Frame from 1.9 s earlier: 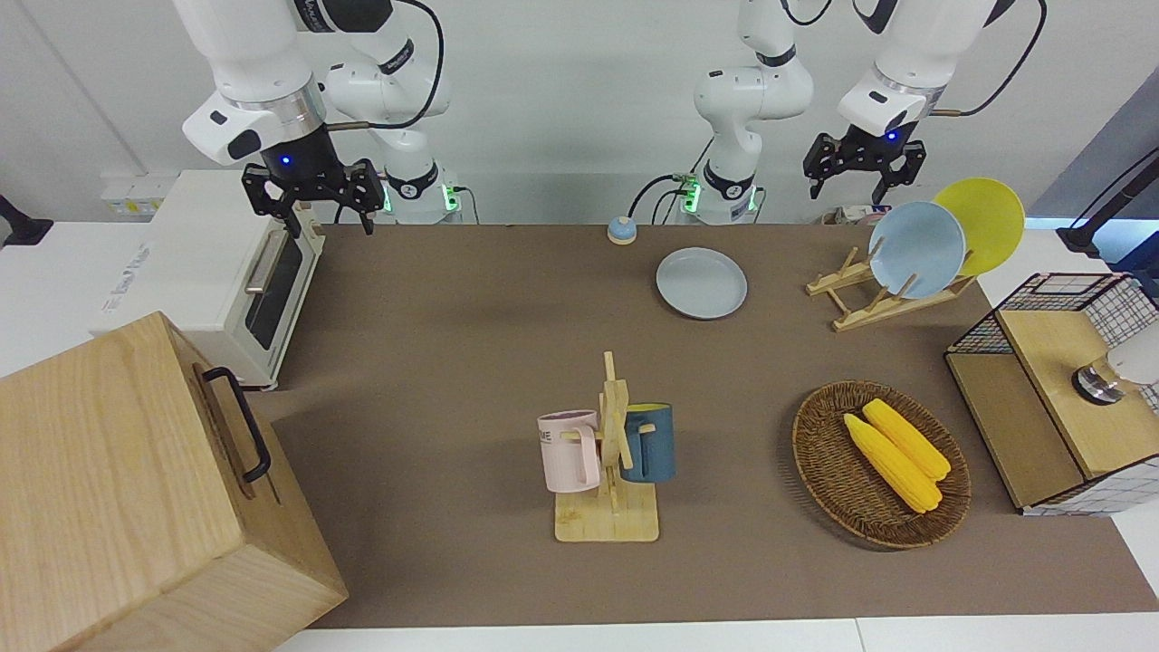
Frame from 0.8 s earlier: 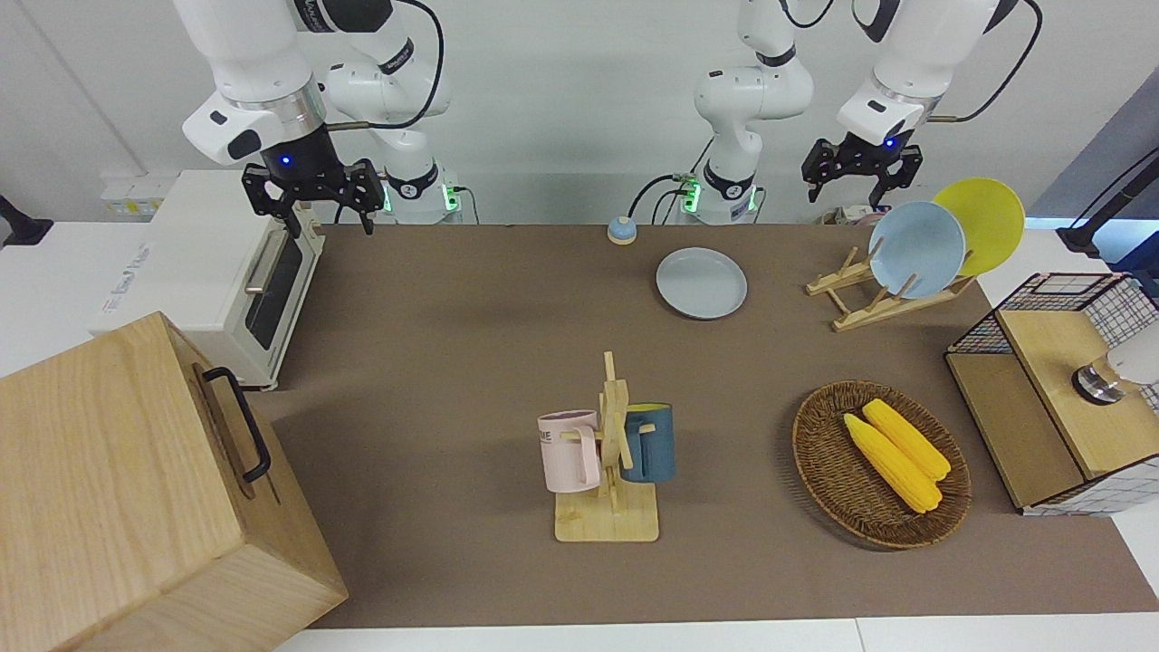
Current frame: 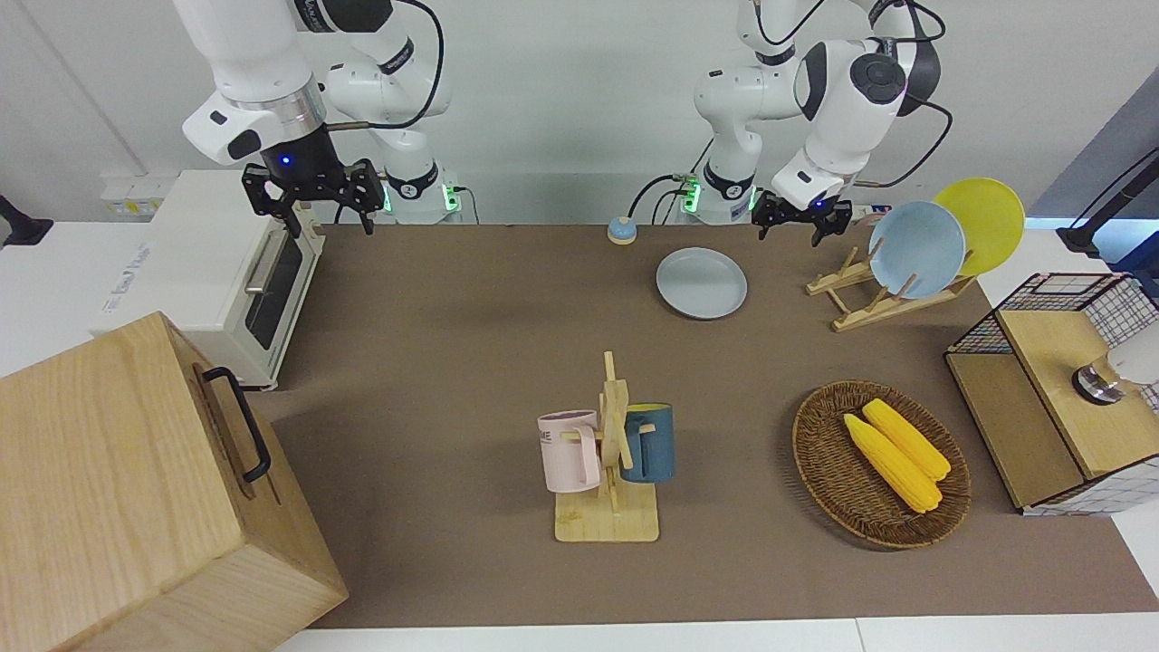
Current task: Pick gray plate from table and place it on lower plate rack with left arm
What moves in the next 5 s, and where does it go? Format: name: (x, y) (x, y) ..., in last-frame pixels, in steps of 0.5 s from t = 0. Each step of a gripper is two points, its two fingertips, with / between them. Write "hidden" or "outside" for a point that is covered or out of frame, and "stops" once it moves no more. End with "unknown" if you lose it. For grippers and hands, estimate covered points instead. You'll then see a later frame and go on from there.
gray plate: (701, 283) (701, 283) (701, 283) (701, 283) (701, 283) (699, 284) (702, 277) (713, 257) (744, 223) (785, 198) (829, 190)
robot's left gripper: (764, 236)/(813, 242) (742, 261)/(786, 267) (732, 270)/(775, 276) (719, 287)/(761, 294) (725, 292)/(749, 296) (734, 294)/(739, 294) (741, 287)/(745, 288) (756, 256)/(759, 257) (782, 217)/(785, 217) (830, 184)/(833, 184) (877, 161)/(881, 160)

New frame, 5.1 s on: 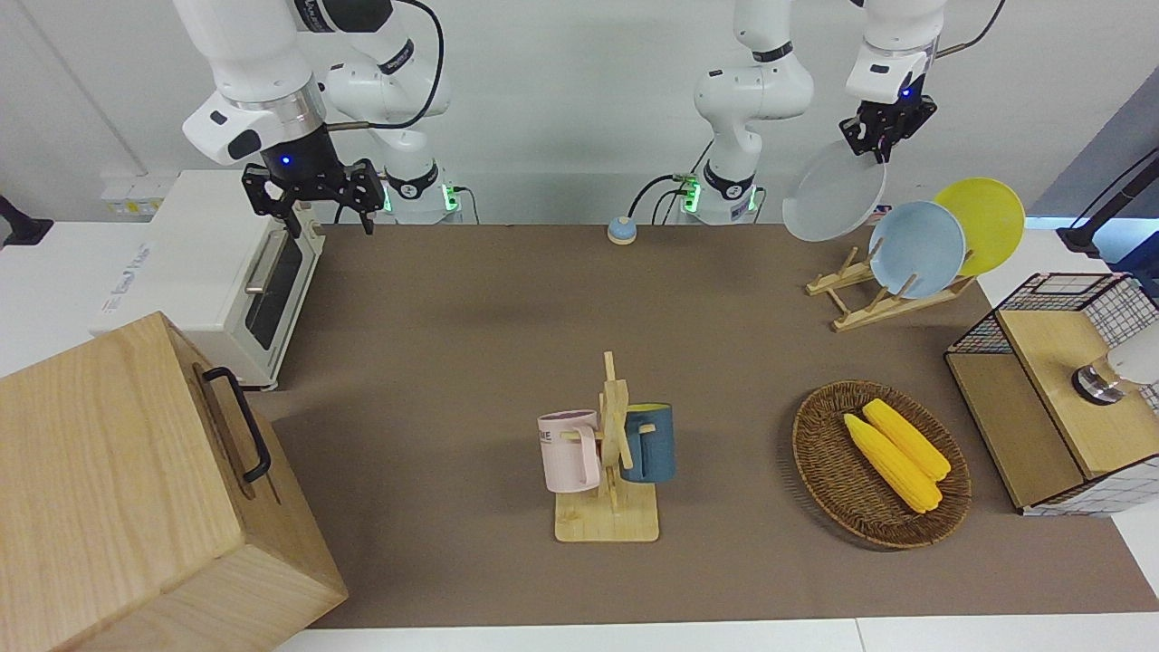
gray plate: (835, 190) (858, 195) (851, 210) (864, 214) (862, 225) (863, 240) (863, 255) (860, 263) stops
robot's left gripper: (880, 159)/(884, 158) (895, 150)/(898, 148) (876, 161)/(879, 158) (884, 168)/(886, 165) (879, 181)/(881, 178) (877, 195)/(879, 192) (876, 214)/(878, 211) (872, 222)/(874, 219) (866, 232)/(873, 222) (851, 247)/(880, 205) (834, 249)/(863, 207)

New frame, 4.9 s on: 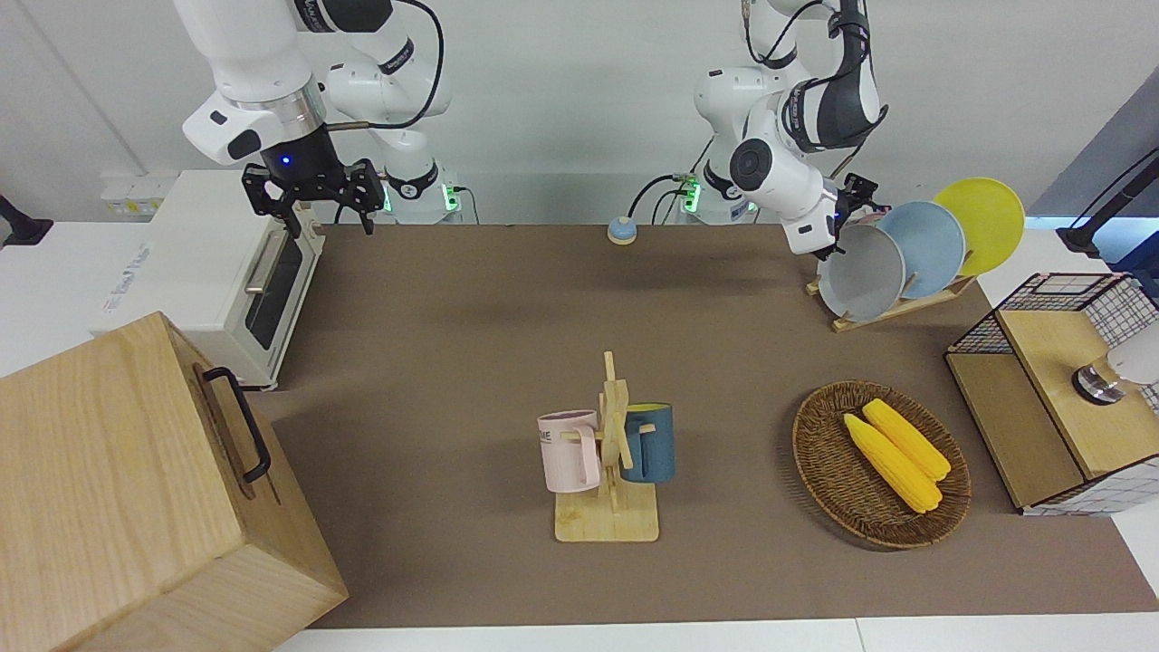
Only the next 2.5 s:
robot's left gripper: (843, 248)/(872, 207) (812, 237)/(848, 199) (789, 211)/(838, 186) (776, 201)/(832, 197) (770, 192)/(828, 196) (775, 191)/(834, 195)

